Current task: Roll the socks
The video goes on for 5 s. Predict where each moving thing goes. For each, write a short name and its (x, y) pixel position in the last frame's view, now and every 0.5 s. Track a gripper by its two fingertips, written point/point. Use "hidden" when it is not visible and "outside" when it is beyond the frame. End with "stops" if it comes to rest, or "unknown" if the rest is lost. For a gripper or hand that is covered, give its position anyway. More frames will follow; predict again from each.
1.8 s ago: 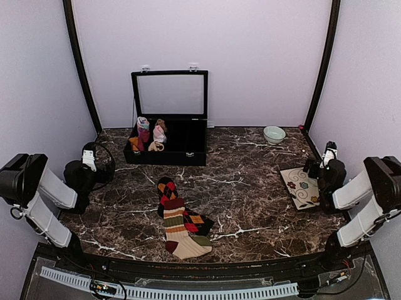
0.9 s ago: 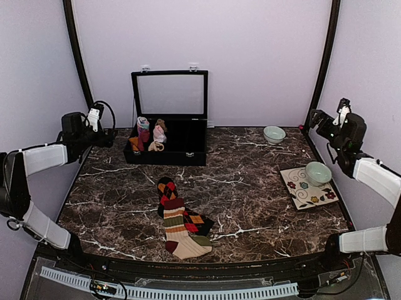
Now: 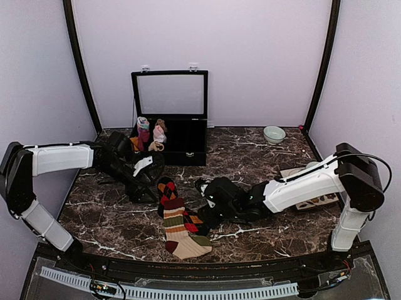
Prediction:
beige striped sock: (180, 232) (180, 232) (180, 232) (181, 235) (182, 229) (180, 190) (178, 147) (177, 111) (175, 164) (175, 168) (175, 169)
black argyle sock: (180, 209) (180, 209) (180, 209) (180, 210) (190, 206) (207, 201) (225, 196) (239, 191) stops
left gripper: (143, 202)/(157, 201) (158, 209)/(168, 207) (167, 209)/(173, 207) (171, 208)/(174, 207) (169, 196)/(171, 195) (169, 160)/(171, 158) (169, 120)/(171, 119) (168, 95)/(169, 94) (156, 191)/(159, 190) (149, 196)/(158, 193) (133, 180)/(144, 174)
right gripper: (206, 229)/(198, 216) (206, 231)/(199, 219) (207, 232)/(203, 223) (207, 232)/(205, 227) (219, 226)/(217, 223) (230, 209)/(227, 202) (240, 191)/(235, 180) (248, 176)/(242, 162) (244, 185)/(237, 171) (215, 204)/(206, 193) (180, 203)/(173, 195)

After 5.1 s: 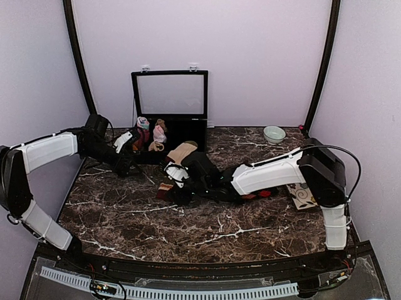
beige striped sock: (175, 169) (175, 169) (175, 173) (177, 189) (179, 196) stops
left gripper: (130, 176)/(142, 171) (123, 174)/(134, 169) (121, 176)/(133, 172) (119, 179)/(130, 174) (118, 182)/(130, 177) (119, 185)/(131, 181) (120, 199)/(133, 197) (126, 211)/(138, 210) (135, 227)/(144, 228) (155, 233)/(162, 228) (164, 233)/(170, 228)
right gripper: (174, 202)/(167, 194) (171, 194)/(165, 187) (172, 207)/(167, 201) (176, 225)/(172, 220) (177, 235)/(172, 231) (174, 236)/(169, 231) (176, 239)/(172, 234) (180, 238)/(175, 233) (180, 235)/(176, 229) stops

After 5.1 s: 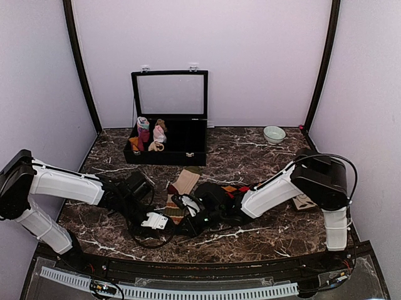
beige striped sock: (179, 198) (179, 198) (179, 198) (179, 198) (179, 198) (179, 200) (179, 204) (179, 207) stops
left gripper: (165, 232)/(170, 227) (168, 232)/(171, 228) (167, 232)/(171, 228) (171, 234)/(174, 231) (172, 233)/(175, 230) (171, 235)/(174, 232) (169, 237)/(173, 234) (168, 239)/(171, 237) (164, 240)/(167, 238) stops
right gripper: (179, 234)/(175, 230) (179, 234)/(176, 230) (179, 234)/(176, 231) (181, 234)/(178, 231) (184, 234)/(180, 230) (185, 238)/(182, 233) (186, 243)/(183, 238) (187, 248)/(183, 242) (183, 250)/(180, 244) stops

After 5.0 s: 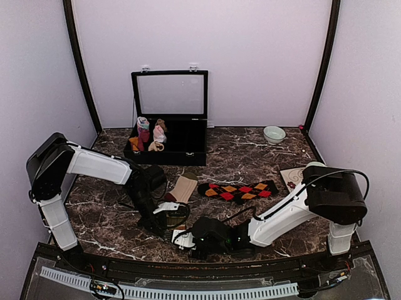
left gripper: (164, 238)/(167, 236) (164, 236)/(167, 234) (155, 239)/(162, 235) (154, 244)/(165, 235) (170, 235)/(176, 230) (178, 234)/(181, 231) (181, 234)/(184, 231) (179, 235)/(182, 231) (169, 241)/(173, 238) (166, 242)/(169, 240) (162, 240)/(166, 238)
right gripper: (182, 249)/(178, 244) (182, 249)/(178, 244) (191, 248)/(187, 241) (188, 235)/(185, 230) (189, 233)/(186, 229) (190, 233)/(188, 229) (190, 232)/(188, 228) (192, 235)/(189, 231) (190, 250)/(185, 245) (187, 250)/(183, 245) (180, 251)/(176, 246)

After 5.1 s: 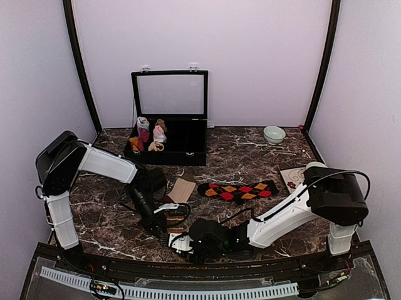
beige striped sock: (178, 208) (178, 208) (178, 208) (176, 207) (175, 209) (175, 209) (175, 209) (175, 208) (173, 202) stops
left gripper: (162, 239)/(165, 238) (162, 239)/(165, 238) (162, 239)/(165, 238) (162, 238)/(166, 236) (162, 242)/(166, 240) (162, 240)/(165, 238) (161, 240)/(165, 238) (154, 241)/(159, 237) (145, 238)/(155, 232) (155, 241)/(161, 235) (164, 238)/(168, 234)
right gripper: (179, 251)/(175, 246) (179, 250)/(175, 245) (179, 249)/(175, 244) (183, 247)/(178, 242) (188, 249)/(183, 244) (182, 248)/(178, 243) (182, 247)/(177, 242) (181, 247)/(176, 242) (175, 238)/(170, 233) (172, 237)/(169, 234) (175, 237)/(172, 233)

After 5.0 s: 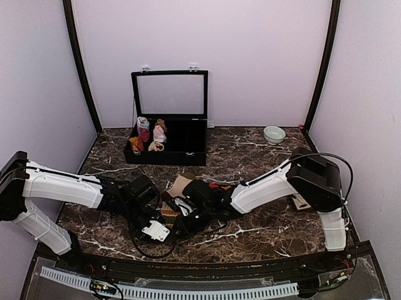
right gripper: (175, 237)/(172, 233) (175, 237)/(172, 233) (175, 237)/(172, 233) (176, 237)/(173, 233) (176, 237)/(173, 233) (180, 237)/(176, 234) (202, 259)/(195, 252) (192, 257)/(186, 250) (180, 253)/(175, 248) (174, 250)/(170, 245) (174, 250)/(170, 245)

